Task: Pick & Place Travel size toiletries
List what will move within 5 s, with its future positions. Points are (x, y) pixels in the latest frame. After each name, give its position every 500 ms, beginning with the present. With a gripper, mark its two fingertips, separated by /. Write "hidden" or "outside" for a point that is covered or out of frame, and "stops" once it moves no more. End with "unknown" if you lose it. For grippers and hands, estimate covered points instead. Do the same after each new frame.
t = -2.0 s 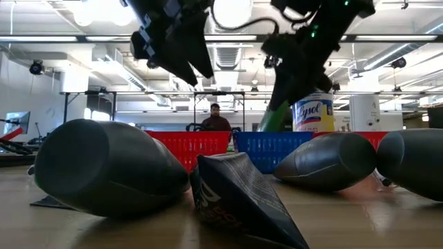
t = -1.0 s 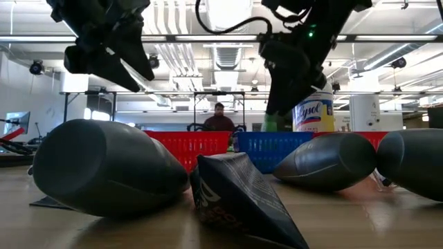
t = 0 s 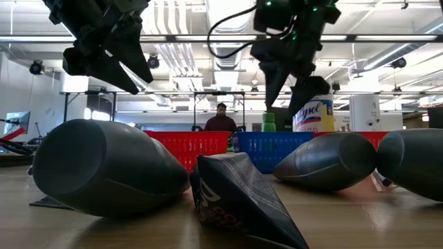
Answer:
small green bottle: (269, 140) (269, 140) (275, 138) (281, 135) (288, 133) (280, 136) (278, 137) (279, 137) (279, 132) (278, 122) (277, 129)
robot's right gripper: (268, 107)/(288, 118) (259, 121)/(278, 128) (260, 126)/(271, 129) (265, 119)/(272, 122) (265, 118)/(276, 123) (271, 103)/(287, 111) (268, 102)/(292, 114) (263, 121)/(285, 130) (274, 125)/(281, 128) (267, 96)/(271, 96) (271, 116)/(272, 113)

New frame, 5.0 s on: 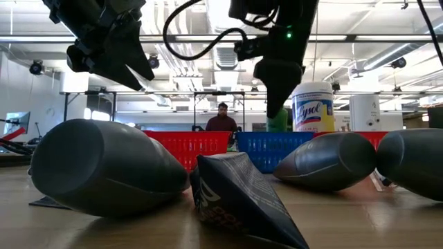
small green bottle: hidden hidden hidden hidden hidden hidden hidden hidden (144, 147) (177, 111) (219, 67)
robot's left gripper: (141, 85)/(153, 76) (141, 85)/(154, 75) (141, 85)/(153, 76) (122, 122)/(138, 109) (123, 165)/(149, 157) (122, 163)/(142, 156) (103, 164)/(117, 158) (84, 188)/(90, 193) (96, 180)/(97, 184) (167, 96)/(173, 93) (208, 77)/(215, 74)
robot's right gripper: (271, 116)/(272, 113) (271, 132)/(272, 127) (262, 106)/(269, 107) (268, 98)/(278, 100) (275, 84)/(283, 87) (296, 97)/(301, 98) (297, 80)/(304, 87) (303, 91)/(313, 98) (288, 68)/(299, 87) (265, 36)/(276, 67) (259, 26)/(270, 58)

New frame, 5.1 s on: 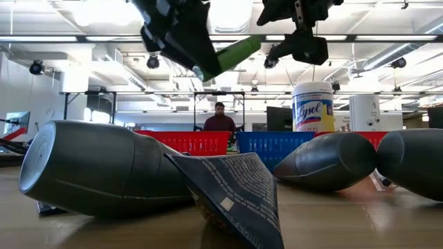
small green bottle: (227, 58) (239, 50) (247, 45) (248, 44) (250, 51) (267, 82) (269, 107) (269, 122) (270, 131) hidden hidden
robot's left gripper: (212, 76)/(220, 73) (226, 68)/(234, 64) (234, 63)/(243, 58) (235, 63)/(244, 58) (232, 66)/(243, 60) (197, 84)/(209, 78) (160, 101)/(171, 94) (134, 93)/(141, 79) (133, 94)/(137, 82) (137, 97)/(142, 86) (134, 98)/(137, 84)
robot's right gripper: (259, 26)/(270, 58) (255, 19)/(268, 59) (252, 17)/(266, 56) (253, 25)/(264, 54) (257, 43)/(263, 56) (270, 73)/(276, 80) (277, 94)/(285, 98) (268, 111)/(278, 113) (259, 116)/(273, 120) (260, 118)/(283, 125) (265, 115)/(293, 126)

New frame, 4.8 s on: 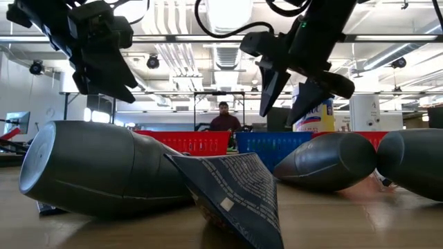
dark-handled razor: hidden hidden hidden hidden hidden hidden hidden hidden hidden (47, 175) (73, 146)
robot's left gripper: (134, 98)/(137, 84) (133, 101)/(137, 87) (133, 101)/(138, 85) (127, 110)/(133, 93) (129, 107)/(133, 89) (102, 113)/(95, 95) (74, 164)/(46, 168) (74, 176)/(50, 181) (67, 176)/(46, 180) (68, 177)/(60, 178) (68, 158)/(65, 158)
robot's right gripper: (263, 115)/(288, 124) (267, 109)/(297, 124) (261, 93)/(293, 114) (260, 93)/(292, 115) (261, 94)/(290, 114) (267, 97)/(292, 114) (267, 101)/(288, 115) (267, 103)/(291, 118) (267, 104)/(294, 120) (265, 103)/(294, 121) (263, 101)/(295, 120)

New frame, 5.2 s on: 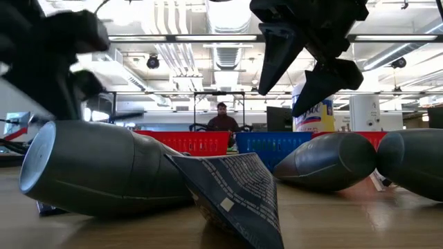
dark-handled razor: (97, 118) (135, 59) (142, 96) (138, 114) hidden hidden hidden hidden hidden hidden hidden
robot's left gripper: (80, 122)/(78, 122) (130, 62)/(130, 60) (142, 98)/(143, 96) (136, 120)/(137, 119) (126, 143)/(136, 134) (147, 104)/(156, 91) (151, 79)/(156, 63) (148, 78)/(152, 62) (147, 79)/(151, 64) (144, 86)/(148, 73) (142, 91)/(147, 78)
robot's right gripper: (262, 94)/(294, 116) (258, 97)/(287, 115) (243, 67)/(265, 84) (246, 67)/(265, 81) (245, 69)/(266, 84) (245, 67)/(270, 87) (253, 60)/(282, 87) (303, 71)/(334, 100) (397, 96)/(410, 121) outside outside

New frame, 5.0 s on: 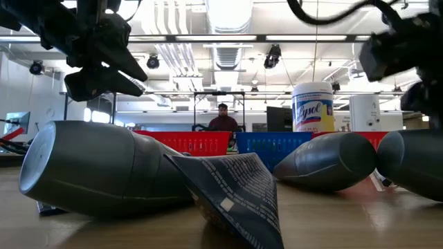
dark-handled razor: (389, 180) (389, 180) (389, 180) (398, 179) hidden hidden hidden hidden hidden (197, 1) (195, 2)
robot's left gripper: (142, 91)/(147, 78) (142, 91)/(147, 78) (140, 95)/(144, 83) (138, 99)/(143, 86) (143, 92)/(147, 78) (171, 27)/(171, 8) (176, 20)/(179, 1) (187, 23)/(189, 3) (189, 12)/outside (198, 17)/outside (206, 17)/outside
robot's right gripper: outside outside outside/(427, 190) outside/(431, 192) (439, 186)/(438, 185) (306, 43)/(307, 45) outside outside/(207, 1) outside outside outside/(189, 1)

